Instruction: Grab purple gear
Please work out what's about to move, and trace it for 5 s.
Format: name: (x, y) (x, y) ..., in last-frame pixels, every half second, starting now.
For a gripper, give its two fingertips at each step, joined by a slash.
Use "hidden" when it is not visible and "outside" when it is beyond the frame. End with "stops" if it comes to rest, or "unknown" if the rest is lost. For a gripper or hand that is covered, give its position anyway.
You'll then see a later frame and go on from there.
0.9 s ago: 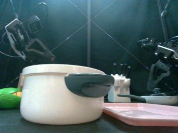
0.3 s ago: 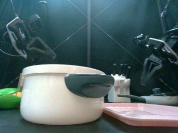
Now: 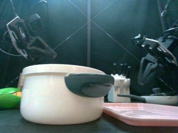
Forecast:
left gripper: (55, 56)/(34, 60) (58, 52)/(36, 57) (58, 52)/(36, 58) (57, 53)/(36, 58) (57, 54)/(35, 59) (56, 55)/(34, 59) (56, 56)/(34, 60) (55, 56)/(34, 60) (54, 57)/(33, 61) (54, 58)/(32, 61) (53, 58)/(32, 62)
right gripper: (139, 83)/(142, 85) (131, 86)/(139, 89) (125, 95)/(138, 99) (123, 98)/(136, 101) (122, 100)/(134, 102) (120, 102)/(132, 104) (117, 98)/(130, 102) (115, 94)/(129, 99) (114, 93)/(130, 97) (112, 100)/(130, 103) (113, 103)/(129, 105)

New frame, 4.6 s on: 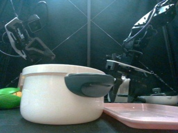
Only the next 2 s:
purple gear: hidden hidden hidden (119, 103) (118, 100)
right gripper: (112, 102)/(129, 105) (113, 103)/(129, 105) (113, 104)/(128, 105) (112, 103)/(126, 103) (111, 99)/(125, 98)

